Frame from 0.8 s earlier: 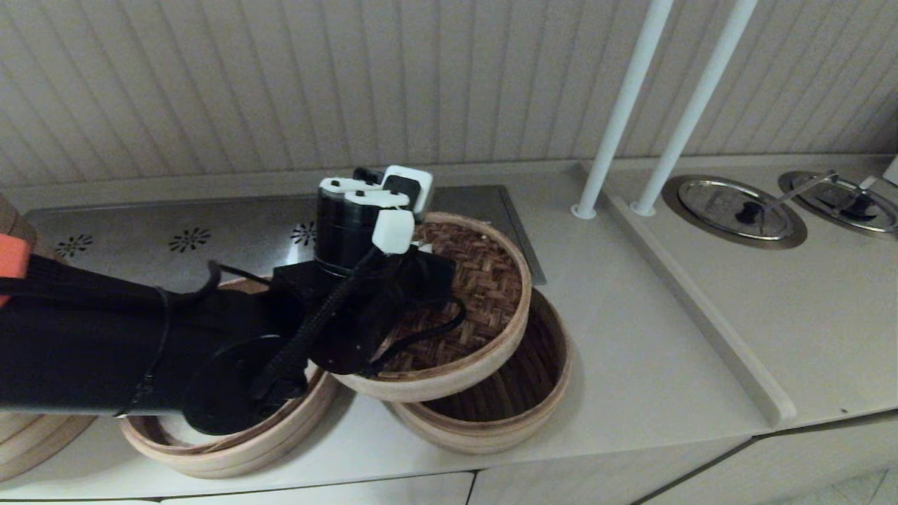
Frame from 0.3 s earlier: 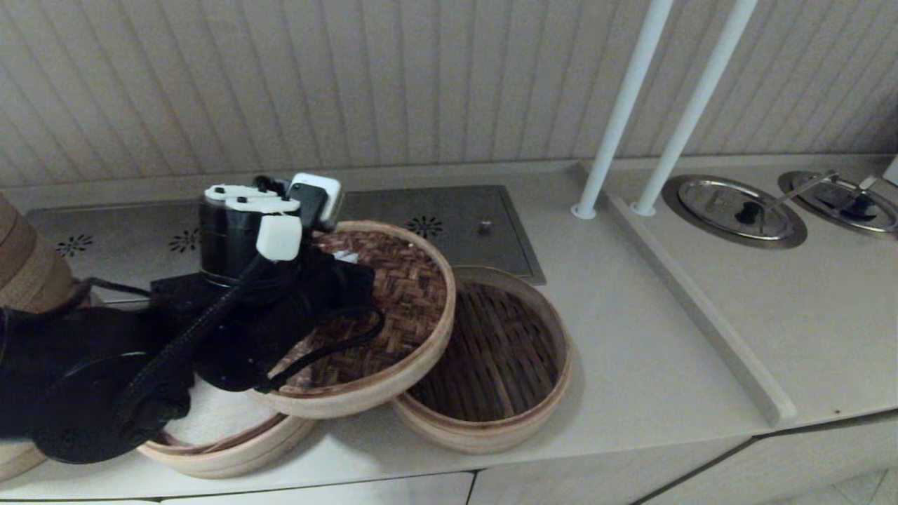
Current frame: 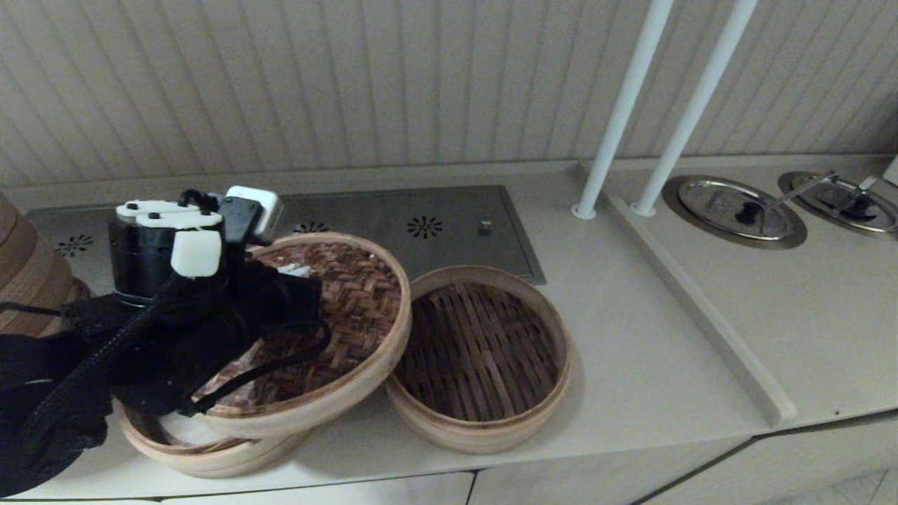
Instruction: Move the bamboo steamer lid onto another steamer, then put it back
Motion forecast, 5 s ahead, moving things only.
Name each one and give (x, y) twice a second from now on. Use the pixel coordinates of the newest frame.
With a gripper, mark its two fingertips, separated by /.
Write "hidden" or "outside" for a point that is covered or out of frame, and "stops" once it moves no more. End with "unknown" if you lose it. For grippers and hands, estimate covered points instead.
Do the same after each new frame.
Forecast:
woven bamboo steamer lid: (293, 335) (242, 350) (205, 361) (216, 365) stops
robot's left gripper: (302, 269)/(304, 269) (245, 281)/(247, 281) (212, 292)/(215, 292) (222, 303)/(225, 303) (228, 303)/(231, 304) (227, 310)/(229, 310) (222, 304)/(224, 304) (228, 304)/(230, 305) (230, 308)/(238, 308) (195, 282)/(247, 285) (73, 292)/(165, 291)

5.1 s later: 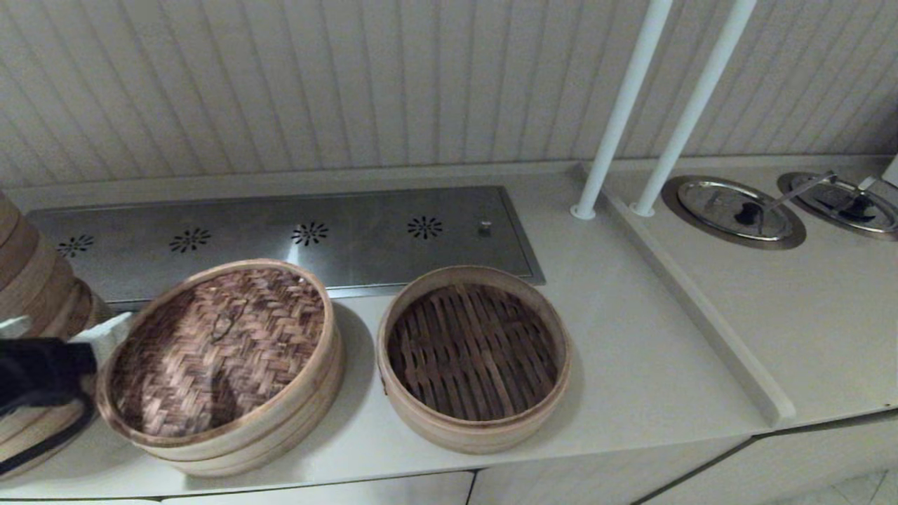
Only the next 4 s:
robot's left gripper: (19, 323)/(126, 315) outside/(89, 422) outside outside outside outside outside outside outside

